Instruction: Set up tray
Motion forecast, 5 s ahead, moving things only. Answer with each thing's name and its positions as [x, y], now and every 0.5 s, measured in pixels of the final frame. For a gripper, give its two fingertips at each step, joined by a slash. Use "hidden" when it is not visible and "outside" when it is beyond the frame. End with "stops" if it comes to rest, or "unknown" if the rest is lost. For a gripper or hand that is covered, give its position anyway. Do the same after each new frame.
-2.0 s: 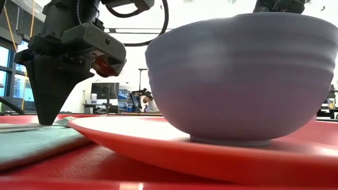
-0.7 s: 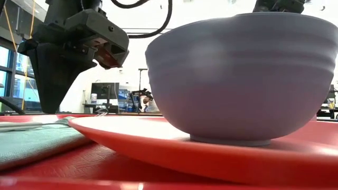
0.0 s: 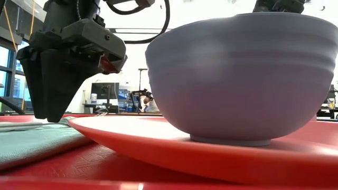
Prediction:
silver fork: [49, 124] [49, 124] [49, 124] [48, 123] [53, 113] [58, 106] [64, 107] [66, 107] [64, 117] [62, 127] [62, 129]
robot's left gripper: [40, 116]/[53, 119] [47, 117]/[55, 119] [47, 128]/[55, 131] [43, 129]/[43, 129] [60, 114]/[60, 114] [80, 110]/[82, 110] [92, 110]/[96, 110] [88, 110]/[95, 110] [92, 110]/[99, 110] [89, 110]/[104, 110] [103, 91]/[120, 90]

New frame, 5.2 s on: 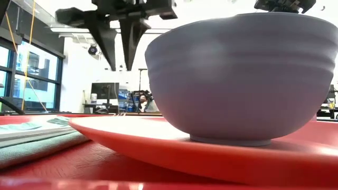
robot's left gripper: [113, 71]/[129, 70] [161, 36]/[171, 34] [121, 2]/[128, 0] [78, 16]/[83, 12] [66, 31]/[68, 26] [66, 32]/[68, 27] [64, 34]/[65, 29] [59, 37]/[57, 33] [58, 35]/[55, 31] [55, 37]/[51, 33] [55, 36]/[50, 32]
robot's right gripper: [259, 50]/[256, 53] [260, 47]/[256, 51] [262, 49]/[259, 53] [254, 46]/[253, 50] [224, 20]/[225, 27] [193, 32]/[194, 37] [177, 49]/[181, 53] [175, 82]/[181, 84] [191, 87]/[197, 87] [187, 111]/[200, 112] [185, 124]/[202, 125]

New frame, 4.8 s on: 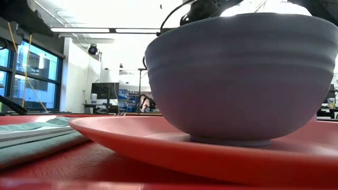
robot's right gripper: [189, 121]/[207, 121] [184, 126]/[199, 127] [183, 133]/[198, 134] [183, 134]/[196, 135] [180, 142]/[192, 143] [183, 142]/[192, 143] [183, 142]/[193, 143] [187, 143]/[190, 143] [187, 141]/[189, 141] [187, 125]/[189, 124] [185, 104]/[187, 104]

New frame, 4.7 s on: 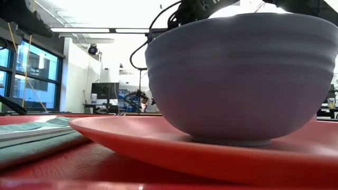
knife with grey handle: hidden hidden hidden [165, 2] hidden hidden hidden [38, 42] [51, 67] [56, 89] [44, 109]
robot's left gripper: [53, 38]/[48, 33] [53, 38]/[48, 33] [53, 38]/[48, 33] [52, 34]/[47, 28] [54, 28]/[49, 21] [46, 29]/[38, 21] [46, 29]/[37, 21] [46, 28]/[38, 19] [49, 22]/[41, 13] [49, 18]/[42, 7] [49, 18]/[42, 7]
robot's right gripper: [187, 119]/[188, 119] [183, 86]/[184, 86] [187, 46]/[188, 47] outside outside outside outside [25, 53]/[32, 58] [40, 91]/[45, 94] [50, 104]/[55, 106] [47, 113]/[61, 119]

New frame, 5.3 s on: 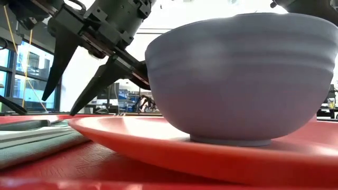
robot's left gripper: [49, 18]/[41, 7] [48, 18]/[41, 7] [48, 19]/[40, 8] [51, 20]/[44, 10] [53, 25]/[47, 17] [58, 28]/[54, 21] [56, 56]/[56, 50] [36, 77]/[41, 66] [62, 76]/[69, 62] [74, 103]/[83, 92] [73, 103]/[80, 93]
robot's right gripper: [48, 113]/[67, 121] [50, 69]/[66, 79] [105, 33]/[115, 39] outside/[190, 2] outside outside [260, 36]/[260, 36] [277, 37]/[277, 37] stops

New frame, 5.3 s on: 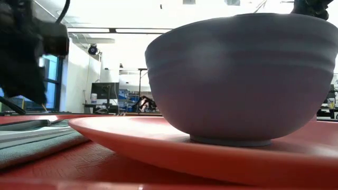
robot's left gripper: [45, 103]/[42, 92] [27, 82]/[4, 74] [51, 84]/[26, 82] [43, 89]/[16, 91] [65, 99]/[46, 104] [62, 107]/[43, 111] [73, 99]/[52, 104] outside [59, 108]/[29, 116] [61, 104]/[30, 112] [40, 102]/[7, 106]

